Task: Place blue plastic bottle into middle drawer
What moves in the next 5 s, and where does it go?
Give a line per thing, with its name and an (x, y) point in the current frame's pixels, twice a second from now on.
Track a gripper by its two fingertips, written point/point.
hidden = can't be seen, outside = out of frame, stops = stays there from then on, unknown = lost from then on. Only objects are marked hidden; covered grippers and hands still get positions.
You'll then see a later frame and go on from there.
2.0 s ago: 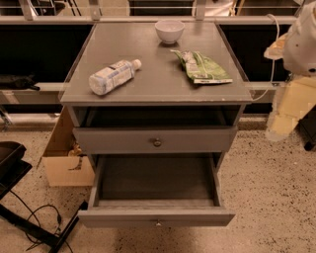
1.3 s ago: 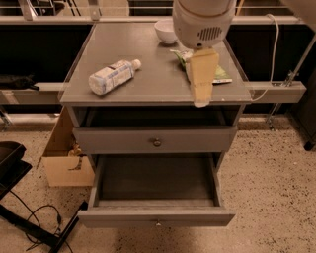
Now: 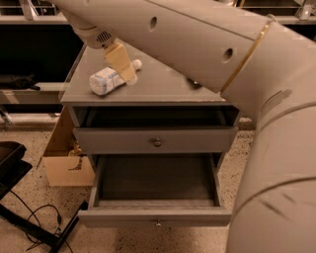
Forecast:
plastic bottle with blue and white label: (114, 77) (114, 77) (114, 77) (114, 77) (114, 77) (113, 75) (112, 73) (112, 73) (113, 67) (121, 47) (124, 51)
robot gripper: (132, 83)/(105, 43) (130, 79)/(95, 39) (129, 74)/(85, 37) (128, 75)/(81, 43) (124, 80)/(86, 55) (117, 81)/(92, 66) (114, 81)/(96, 70) (115, 81)/(96, 70) (115, 75)/(97, 65) (123, 57)/(106, 44) (123, 64)/(110, 45)

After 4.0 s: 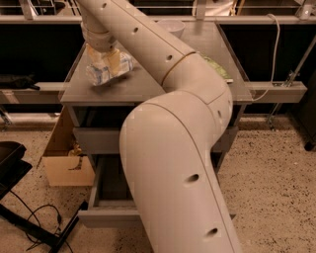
plastic bottle with blue and white label: (113, 67) (121, 47) (124, 51) (130, 83) (151, 147) (155, 159) (159, 167) (160, 177) (159, 186) (157, 192) (157, 192)
robot gripper: (115, 75)/(97, 65) (123, 57)/(106, 44) (123, 64)/(110, 45) (128, 98)/(117, 74) (149, 158)/(140, 137) (153, 169)/(145, 150) (157, 176)/(150, 158) (157, 188)/(152, 169) (155, 196)/(151, 177) (154, 201)/(151, 183) (154, 201)/(151, 183)

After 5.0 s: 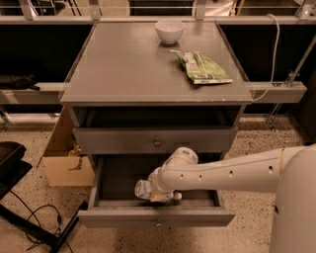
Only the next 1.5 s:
plastic bottle with blue and white label: (157, 192) (148, 184) (147, 177) (148, 169)
robot gripper: (154, 201)/(151, 183) (157, 212)/(151, 170) (158, 216)/(151, 165) (158, 217)/(151, 164)

